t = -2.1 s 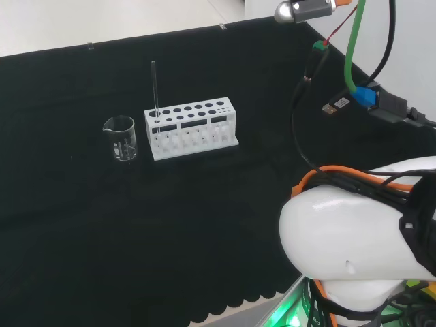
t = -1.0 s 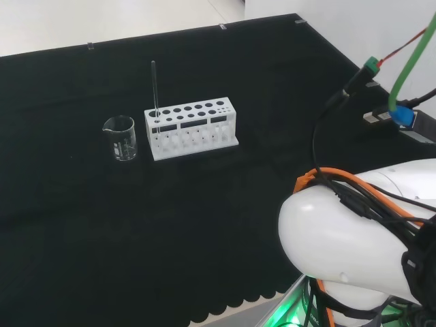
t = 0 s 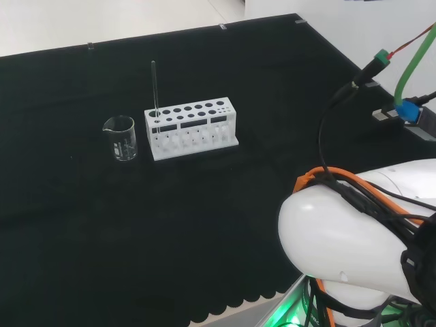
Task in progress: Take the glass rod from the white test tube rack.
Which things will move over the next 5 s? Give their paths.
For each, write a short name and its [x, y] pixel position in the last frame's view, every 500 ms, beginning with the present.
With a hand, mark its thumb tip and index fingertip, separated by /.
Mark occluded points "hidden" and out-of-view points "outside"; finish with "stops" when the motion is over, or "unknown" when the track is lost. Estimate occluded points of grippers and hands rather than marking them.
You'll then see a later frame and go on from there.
five-fingered robot hand: outside outside outside outside outside outside [170, 7]/[173, 0] [161, 19]/[164, 0] [153, 30]/[155, 1] [148, 39]/[149, 8] [143, 49]/[144, 16]

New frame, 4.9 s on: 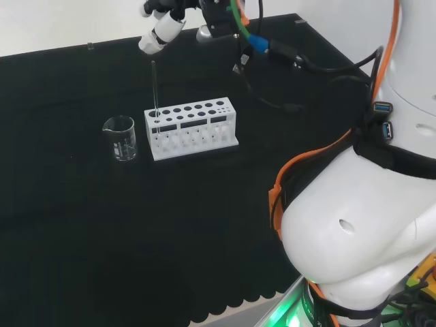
five-fingered robot hand: [144, 47]/[145, 13] [141, 57]/[142, 26] [142, 61]/[144, 33] [144, 65]/[146, 37] [149, 69]/[149, 44] [154, 74]/[155, 51] [153, 78]/[154, 54] [151, 80]/[152, 56] [149, 82]/[150, 59] [151, 89]/[148, 65] [153, 89]/[149, 69]

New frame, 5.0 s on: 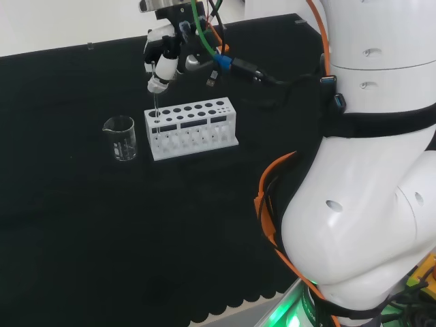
clear glass rod: [157, 106] [157, 106] [157, 106] [157, 106] [157, 106] [157, 106] [157, 106] [156, 105] [156, 104] [156, 101] [155, 91]
five-fingered robot hand: [153, 89]/[149, 69] [152, 86]/[148, 69] [153, 84]/[149, 69] [156, 82]/[150, 70] [157, 81]/[151, 70] [155, 82]/[150, 71] [152, 83]/[148, 71] [152, 81]/[148, 70] [152, 77]/[148, 68] [152, 73]/[148, 65] [151, 64]/[146, 55]

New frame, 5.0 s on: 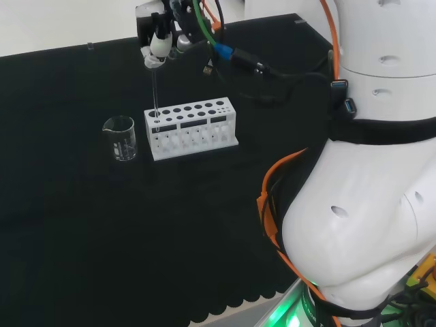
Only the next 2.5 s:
clear glass rod: [155, 91] [155, 82] [154, 78] [150, 77] [145, 79] [140, 81]
five-fingered robot hand: [151, 64]/[146, 55] [150, 54]/[146, 44] [148, 49]/[144, 38] [144, 48]/[141, 36] [139, 49]/[136, 37] [134, 50]/[130, 38]

